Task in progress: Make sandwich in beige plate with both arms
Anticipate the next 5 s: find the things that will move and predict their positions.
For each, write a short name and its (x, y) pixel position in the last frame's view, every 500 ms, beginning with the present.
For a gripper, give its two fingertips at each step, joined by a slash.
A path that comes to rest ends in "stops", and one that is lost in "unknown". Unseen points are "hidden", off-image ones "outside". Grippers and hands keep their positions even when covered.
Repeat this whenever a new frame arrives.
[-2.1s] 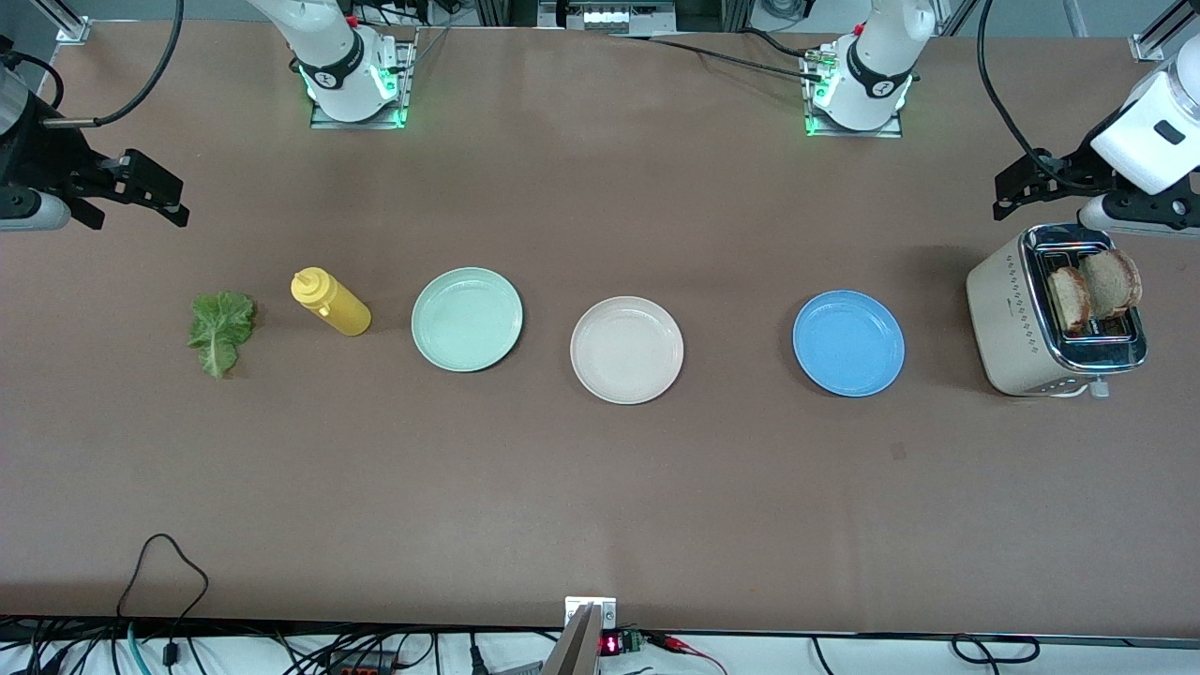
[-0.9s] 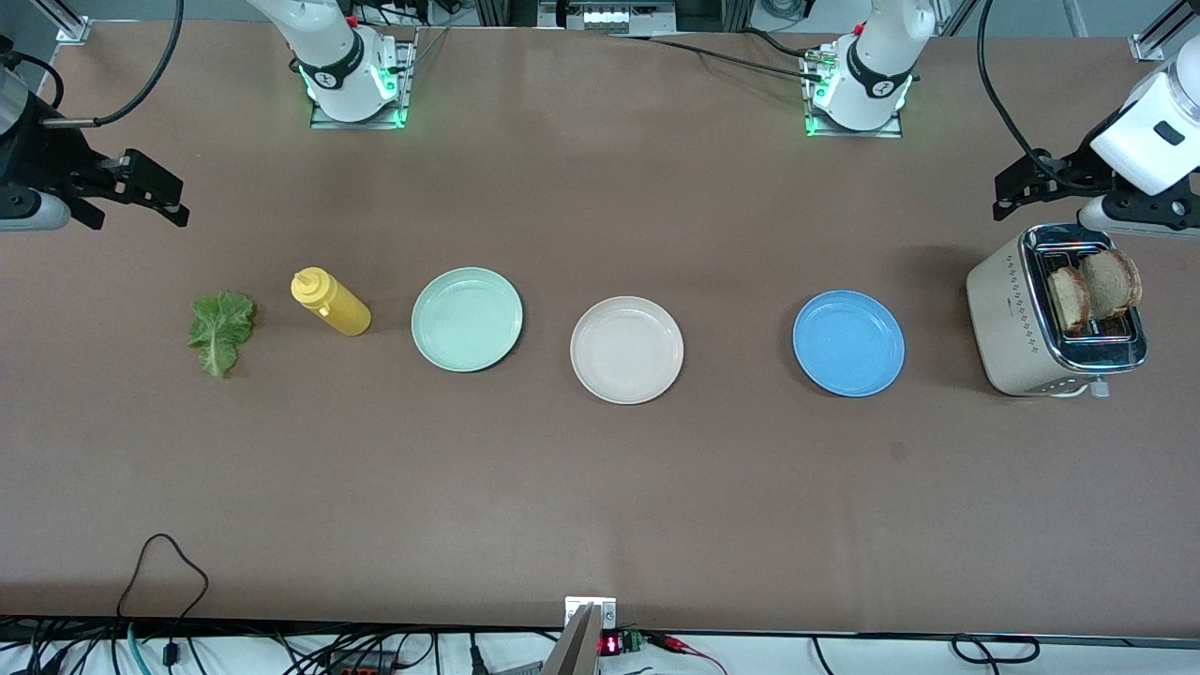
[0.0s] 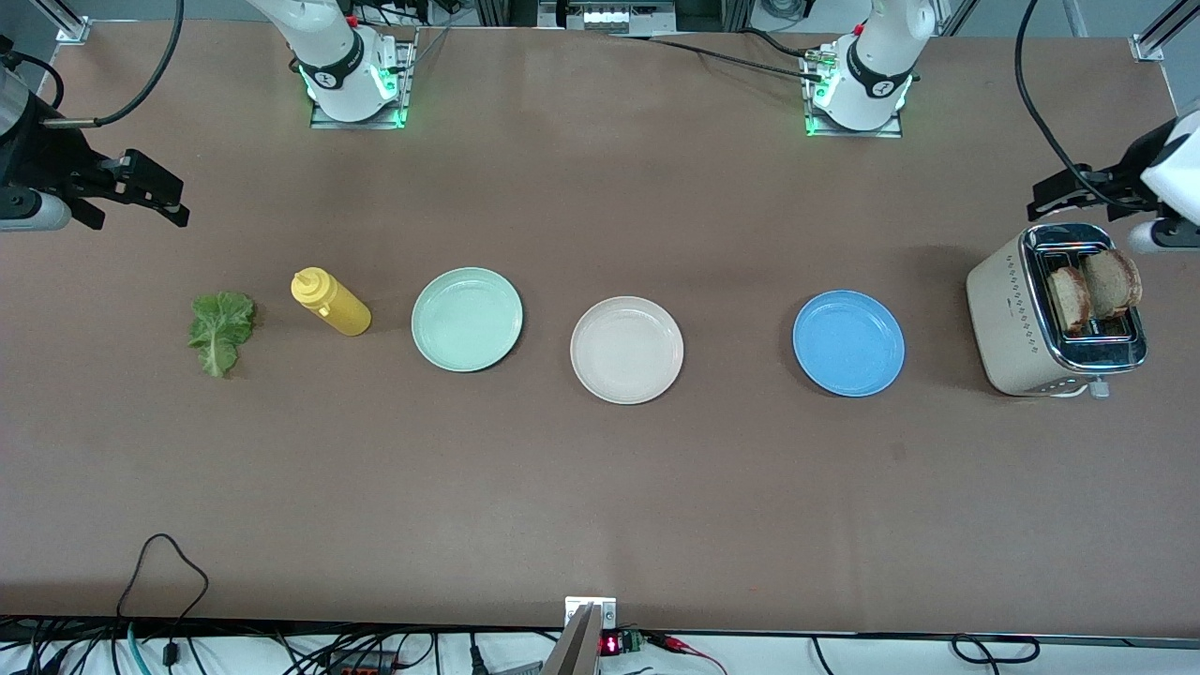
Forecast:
bread slice: (1065, 302) (1065, 302) (1065, 302) (1065, 302) (1065, 302) (1068, 300) (1072, 296) (1085, 283) (971, 302) (809, 307) (660, 332)
robot's left gripper: (1031, 214)/(1104, 214) (1096, 249)/(1173, 243) (1086, 289)/(1159, 289) (1055, 312)/(1118, 317) (1065, 287)/(1087, 289) (1071, 285)/(1075, 285) (1091, 279)/(1095, 279) (1113, 257)/(1118, 257) (1002, 275)/(1006, 276) (829, 281)/(832, 283) (679, 320)/(681, 321)

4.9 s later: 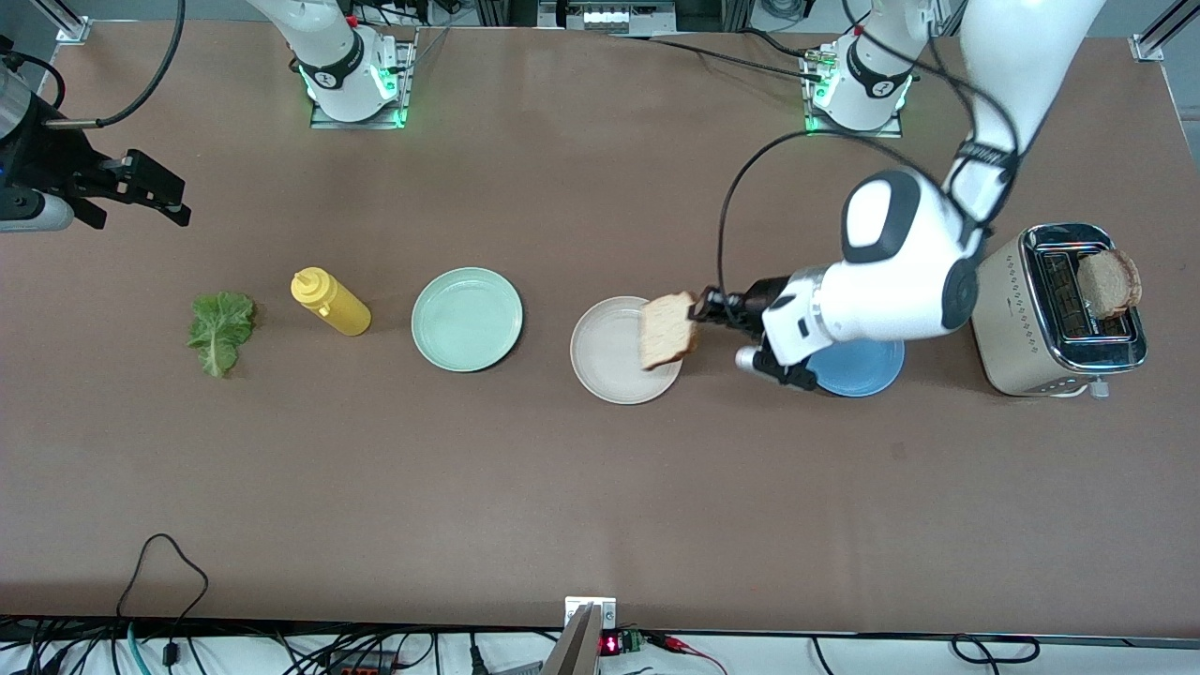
bread slice: (668, 330) (621, 343) (621, 339) (623, 340) (630, 349) stops
robot's left gripper: (689, 314)/(691, 315) (642, 331)/(644, 332) (641, 324)/(642, 326) (647, 320)/(664, 336) (727, 299)/(758, 334) (830, 298)/(875, 336) (969, 304)/(1038, 340) (993, 283)/(1073, 311) (979, 284)/(1056, 305) (976, 261)/(1055, 273) (974, 247)/(1051, 252)
robot's right gripper: (105, 222)/(183, 220) (108, 223)/(185, 220) (128, 217)/(200, 192) (146, 249)/(183, 196) (197, 290)/(213, 232) (258, 319)/(269, 266) (294, 332)/(307, 285) (314, 335)/(326, 289) (334, 332)/(343, 286) (346, 335)/(354, 288) (354, 329)/(358, 302)

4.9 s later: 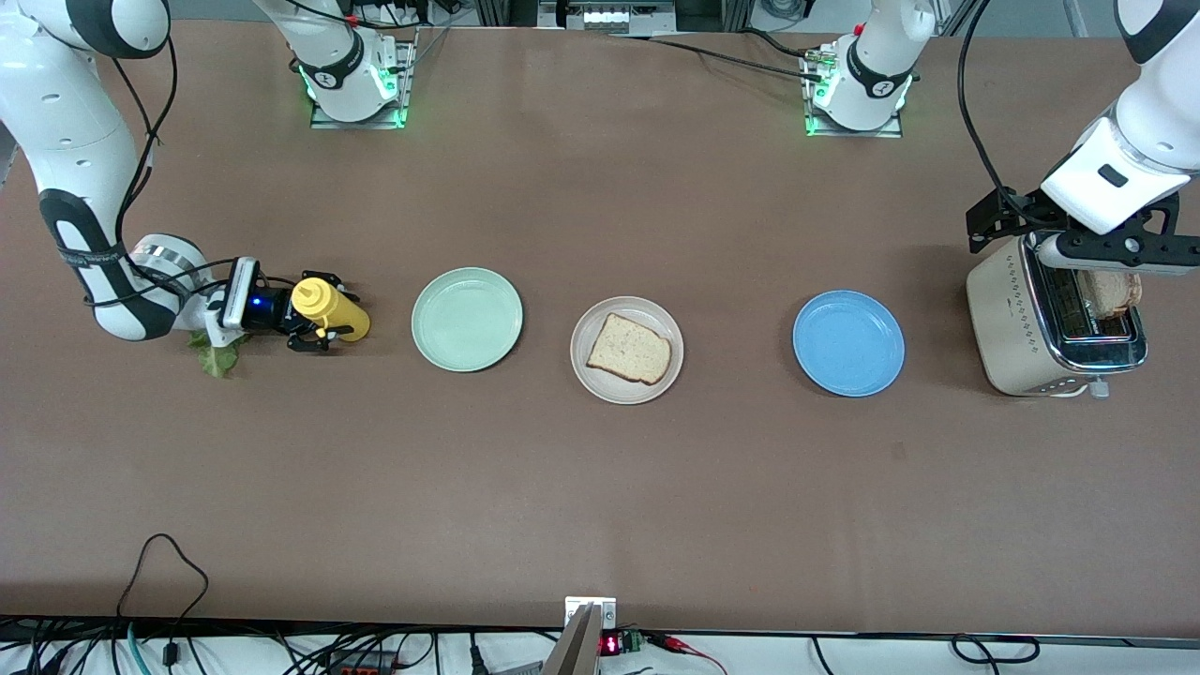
yellow mustard bottle: (330, 309) (321, 334) (351, 345) (382, 357) (422, 355) (470, 343) (514, 334) (538, 333) (528, 342) (481, 347) (417, 344)
robot's right gripper: (354, 329)/(359, 300) (348, 352)/(353, 330) (360, 377)/(365, 354) (381, 387)/(388, 363) (410, 381)/(417, 358) (456, 367)/(462, 345) (492, 356)/(496, 337) (523, 355)/(526, 337) (511, 368)/(516, 349) (476, 370)/(485, 348) (411, 368)/(418, 342)

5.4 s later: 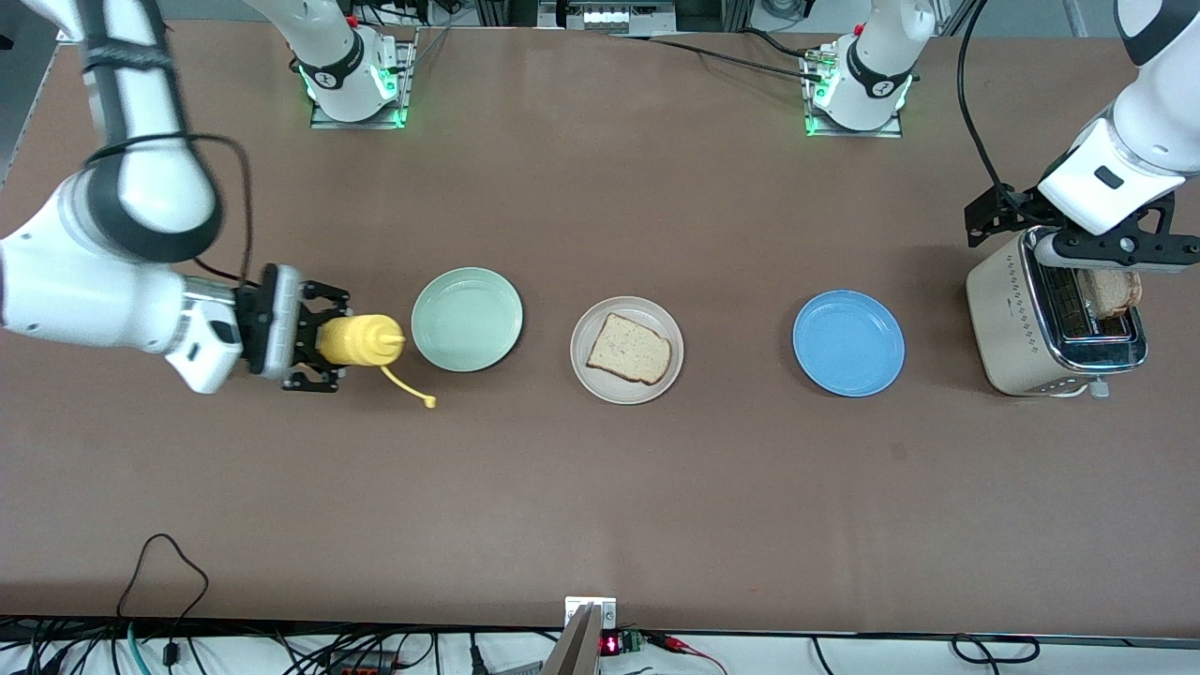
yellow mustard bottle: (360, 341) (326, 319) stops
robot's right gripper: (366, 361)/(369, 335) (340, 339)/(343, 315) (349, 326)/(351, 305) (361, 324)/(363, 303) (364, 324)/(366, 303) (349, 341)/(355, 296) (318, 345)/(325, 297) (279, 339)/(284, 289) (221, 337)/(227, 282) (169, 322)/(193, 269) (150, 283)/(205, 246)

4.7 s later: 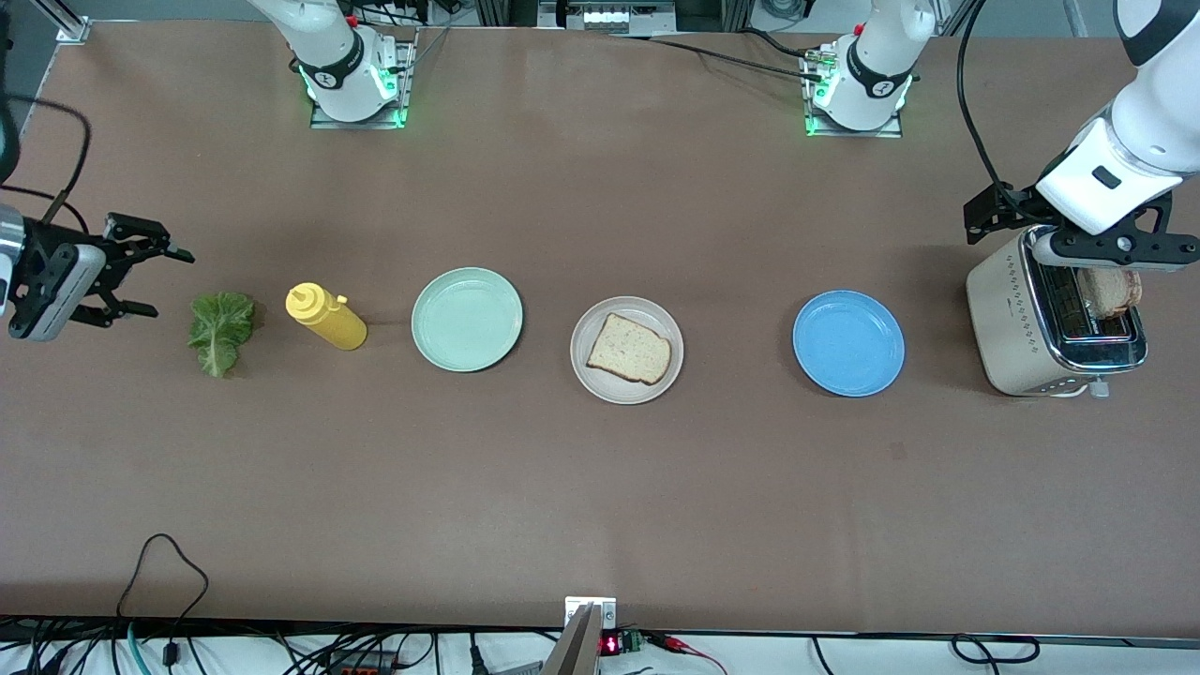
robot's left gripper: (972, 238)/(1048, 242) (972, 237)/(1048, 242) (972, 237)/(1048, 242) (972, 237)/(1049, 242) (970, 231)/(1045, 234) (1043, 252)/(1120, 248) (1025, 253)/(1099, 255) (1008, 253)/(1082, 257) (1003, 253)/(1076, 258) stops
robot's right gripper: (156, 310)/(190, 260) (154, 275)/(215, 245) (145, 264)/(215, 253) (99, 264)/(177, 256) (112, 246)/(186, 248) (91, 235)/(168, 238) (85, 228)/(163, 232) (85, 226)/(163, 230) (77, 241)/(152, 248) (105, 305)/(167, 302) (144, 357)/(197, 346)

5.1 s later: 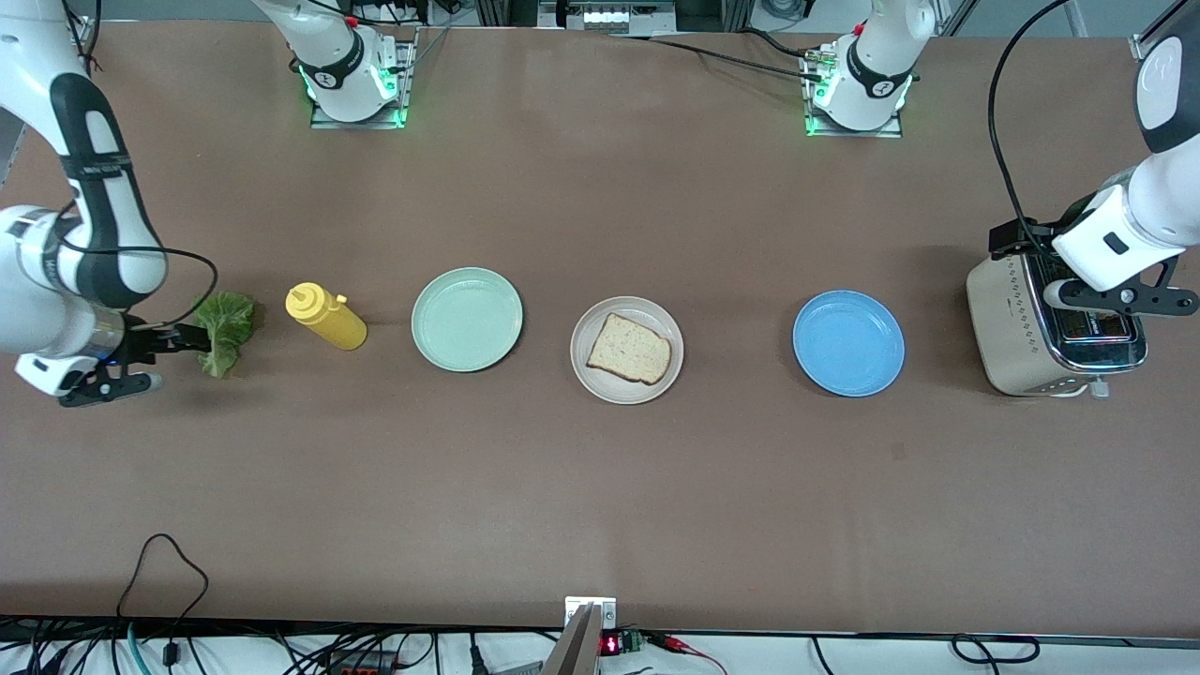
green lettuce leaf: (221, 330) (221, 330) (221, 330) (203, 332) (209, 318) (221, 301) (398, 288) (524, 323) (570, 342) (604, 356) (638, 371)
robot's right gripper: (153, 358)/(205, 347) (191, 363)/(236, 351) (213, 362)/(222, 359) (198, 365)/(201, 364) (156, 343)/(159, 341) (218, 321)/(220, 319) (422, 294)/(424, 291) (569, 318)/(570, 316) (619, 361)/(620, 359) (642, 368)/(644, 365) (625, 381)/(648, 348)

